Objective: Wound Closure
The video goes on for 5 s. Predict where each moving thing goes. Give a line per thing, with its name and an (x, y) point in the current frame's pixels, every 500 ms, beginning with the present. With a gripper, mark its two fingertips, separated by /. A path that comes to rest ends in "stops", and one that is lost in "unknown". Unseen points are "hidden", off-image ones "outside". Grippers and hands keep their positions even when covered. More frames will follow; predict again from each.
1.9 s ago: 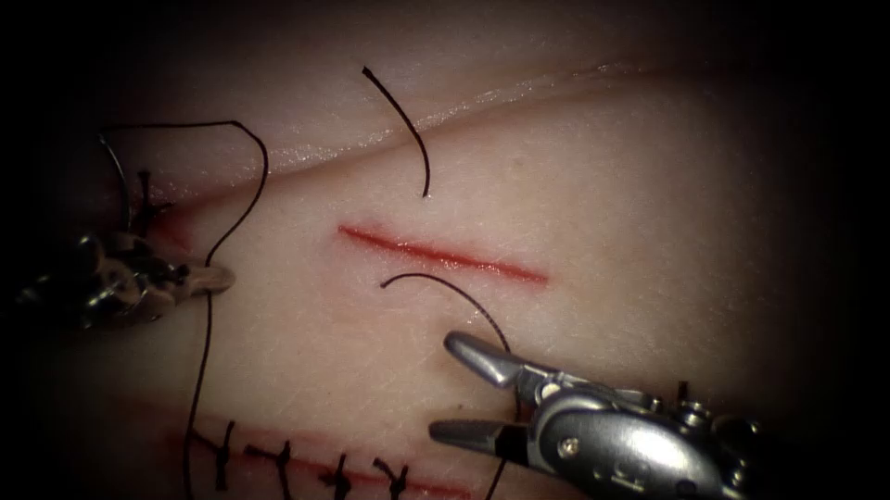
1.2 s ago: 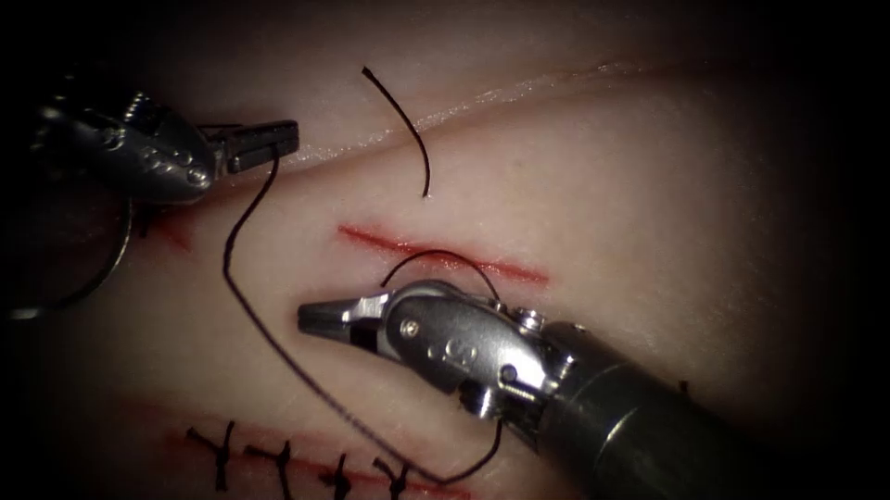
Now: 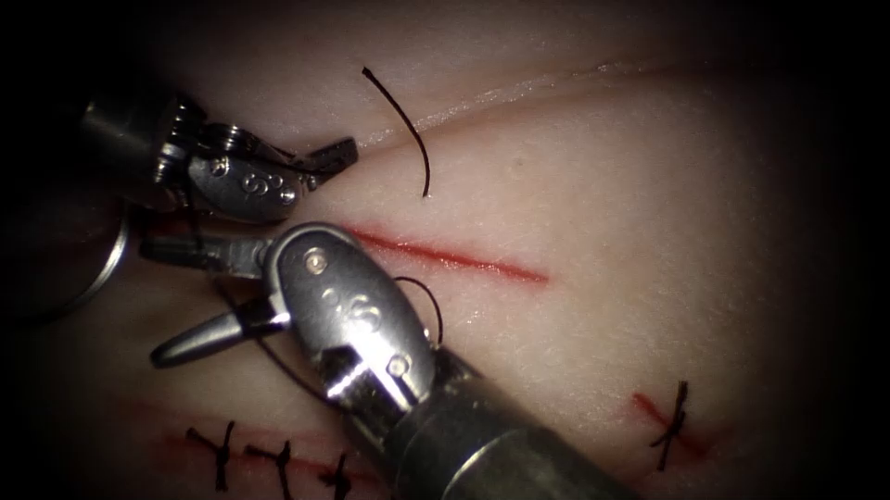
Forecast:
black suture thread: (313, 264) (311, 251) (321, 214) (330, 184) (335, 179) (338, 194) (341, 208) (356, 208) (371, 208) (380, 207) (370, 200)
curved metal suture needle: (92, 275) (92, 275) (93, 268) (102, 250) (110, 238) (114, 244) (118, 250) (114, 250) (109, 250) (107, 245) (116, 221)
left gripper: (352, 142)/(356, 156) (351, 151)/(355, 165) (338, 173)/(343, 187) (325, 208)/(332, 223) (292, 230)/(300, 246) (223, 225)/(233, 240) (154, 221)/(165, 233) (200, 160)/(210, 173) (245, 99)/(254, 112) (277, 68)/(286, 81) (259, 157)/(270, 169)
right gripper: (143, 249)/(153, 360) (78, 302)/(81, 321) (125, 185)/(124, 208) (222, 67)/(216, 90) (286, 33)/(272, 64) (325, 68)/(301, 126) (364, 103)/(330, 187) (325, 154)/(312, 246) (286, 206)/(294, 304) (260, 235)/(282, 338) (290, 175)/(294, 277)

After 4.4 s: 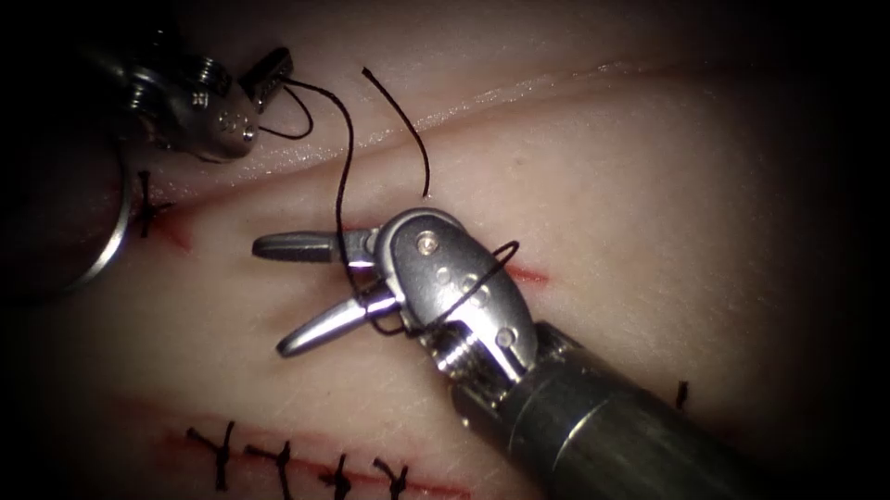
black suture thread: (382, 208) (372, 201) (362, 194) (365, 217) (359, 243) (353, 250) (345, 254) (345, 257) (363, 241) (380, 192) (387, 174)
curved metal suture needle: (106, 250) (114, 226) (122, 201) (122, 213) (122, 229) (125, 232) (121, 235) (118, 236) (123, 234) (136, 230) (125, 215)
left gripper: (281, 50)/(289, 64) (263, 139)/(273, 151) (245, 228)/(257, 239) (240, 303)/(251, 314) (224, 374)/(236, 385) (227, 402)/(240, 414) (219, 419)/(233, 430) (209, 427)/(223, 437) (236, 378)/(250, 390) (244, 271)/(259, 284) outside
right gripper: (254, 247)/(280, 350) (284, 187)/(291, 289) (314, 126)/(303, 228) (348, 115)/(318, 208) (353, 131)/(320, 219) (359, 127)/(323, 211) (360, 126)/(323, 207) (364, 129)/(330, 211) (402, 110)/(363, 191) (395, 65)/(352, 140) (391, 87)/(357, 140)

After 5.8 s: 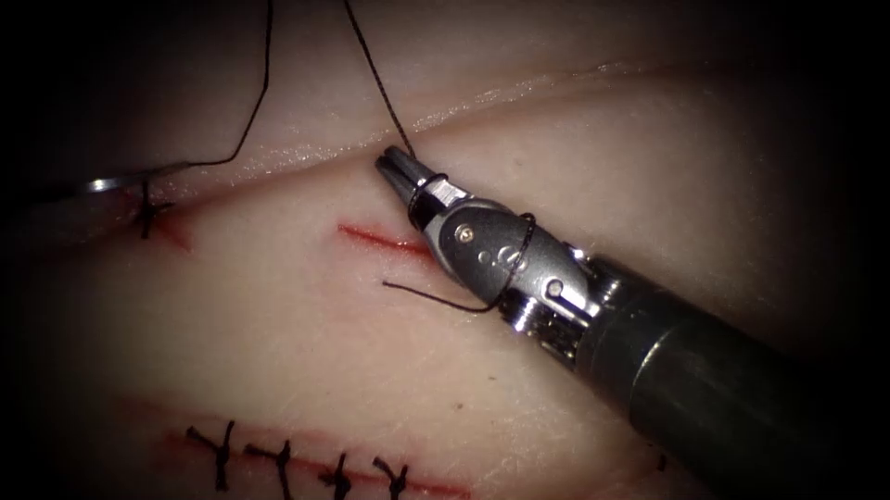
black suture thread: (396, 160) (396, 160) (396, 160) (395, 169) (391, 182) (385, 196) (380, 210) (376, 215) (372, 221) (369, 226) (361, 220)
curved metal suture needle: (97, 186) (74, 139) (51, 92) (46, 78) hidden hidden hidden hidden hidden hidden hidden
right gripper: (391, 149)/(380, 161) (394, 186)/(383, 198) (398, 224)/(387, 235) (384, 277)/(373, 289) (358, 322)/(346, 335) (340, 360)/(328, 373) (333, 389)/(322, 401) (332, 402)/(320, 414) (332, 411)/(321, 423) (325, 418)/(313, 431) (326, 399)/(307, 429)

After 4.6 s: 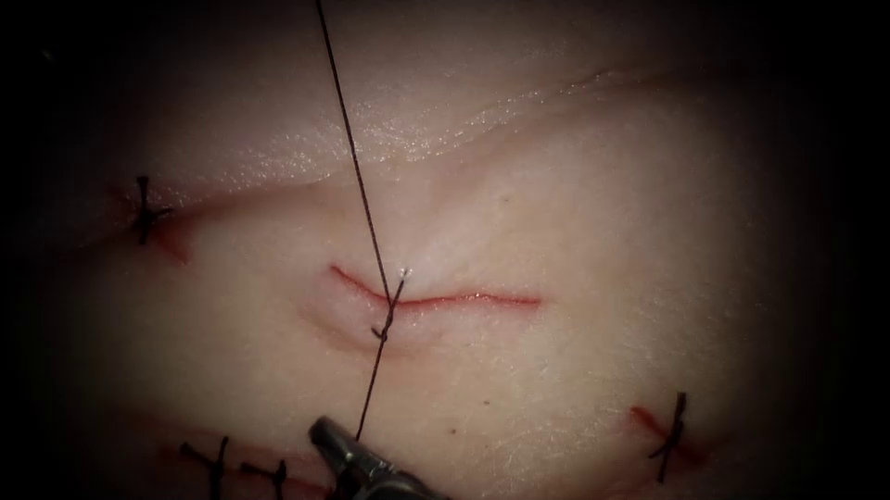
black suture thread: (369, 226) (359, 218) (350, 210) (343, 211) (347, 226) (349, 209) (344, 194) (329, 197) (319, 204) (310, 210) (304, 214)
curved metal suture needle: hidden hidden (192, 14) (162, 53) (114, 96) (134, 116) (149, 119) (135, 114) stops
left gripper: outside outside outside outside (242, 96)/(250, 108) (256, 82)/(265, 94) (262, 58)/(270, 70) (240, 26)/(249, 39) (212, 16)/(221, 29) (196, 35)/(206, 49) (181, 59)/(192, 73)
right gripper: (323, 419)/(311, 432) (327, 394)/(306, 428) (331, 369)/(301, 424) (333, 294)/(318, 325) (342, 211)/(333, 229) (305, 222)/(302, 240) (274, 277)/(276, 296) (281, 340)/(300, 374) (297, 368)/(344, 424) (309, 387)/(354, 428) (327, 392)/(343, 405)

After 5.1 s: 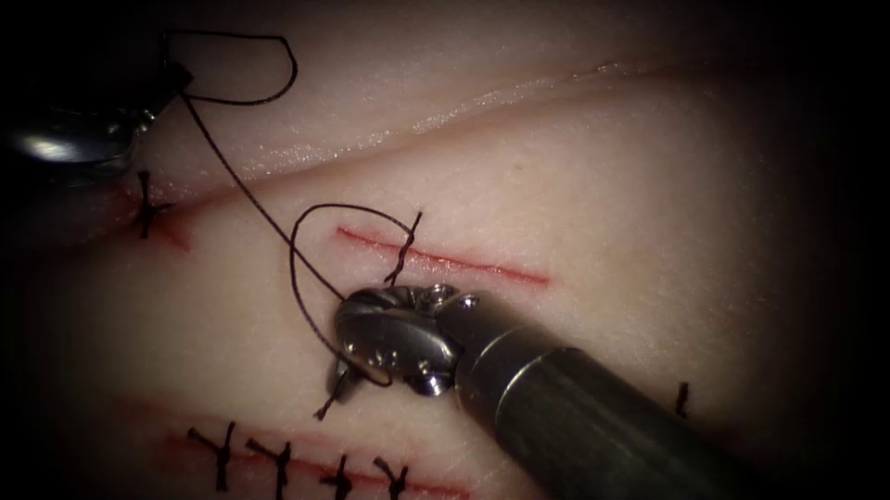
black suture thread: (303, 215) (313, 243) (315, 286) (291, 324) (315, 338) (327, 327) (338, 315) (346, 308) (349, 307) (352, 304) (348, 290)
curved metal suture needle: (132, 118) (136, 129) (131, 140) (106, 198) (131, 290) (134, 352) (136, 414) (138, 451) (139, 451) (140, 445) (154, 409)
left gripper: (178, 64)/(189, 78) (185, 157)/(196, 171) (182, 290)/(193, 303) outside outside outside outside outside outside outside outside
right gripper: (331, 393)/(341, 400) (313, 329)/(321, 339) (331, 267)/(339, 281) (348, 187)/(355, 202) (359, 171)/(366, 185) (374, 149)/(380, 163) (390, 127)/(395, 141) (401, 113)/(405, 127) (405, 111)/(409, 125) (409, 99)/(411, 125) (407, 61)/(403, 140)

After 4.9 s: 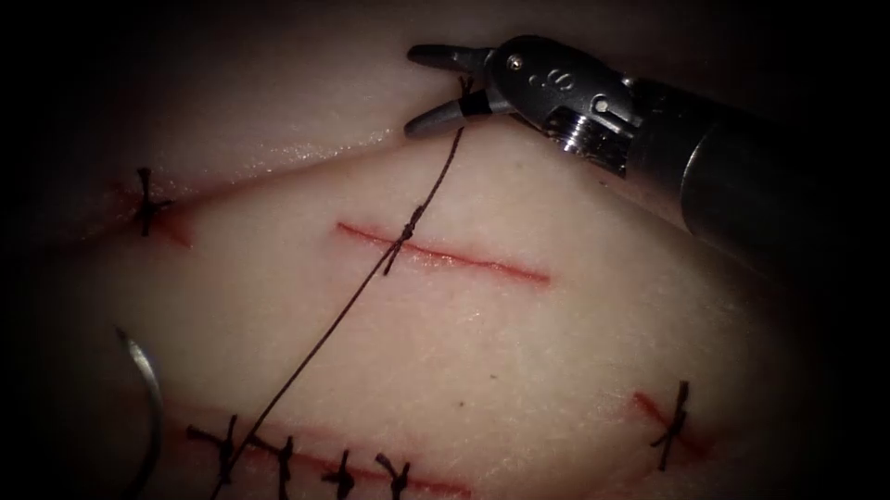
black suture thread: (352, 299) (333, 255) (314, 212) (348, 185) (368, 181) (390, 185) (418, 193) (385, 211) (384, 204) (401, 181) (410, 169)
curved metal suture needle: (146, 419) (185, 365) (224, 311) (253, 282) (259, 283) (274, 281) (298, 278) (270, 276) (272, 275) (285, 276) (285, 278)
left gripper: outside outside outside (227, 0)/(238, 6) (310, 37)/(322, 48) (331, 119)/(343, 135) (344, 215)/(356, 233) (273, 238)/(285, 256) (283, 215)/(296, 233) (307, 148)/(319, 167) (289, 90)/(302, 108)
right gripper: (409, 54)/(406, 132) (398, 89)/(389, 172) (388, 124)/(371, 213) (332, 205)/(331, 236) (292, 195)/(291, 212) (318, 144)/(297, 181) (376, 91)/(324, 162) (470, 128)/(414, 177) (507, 133)/(453, 159) (507, 114)/(458, 134) (466, 112)/(449, 119)

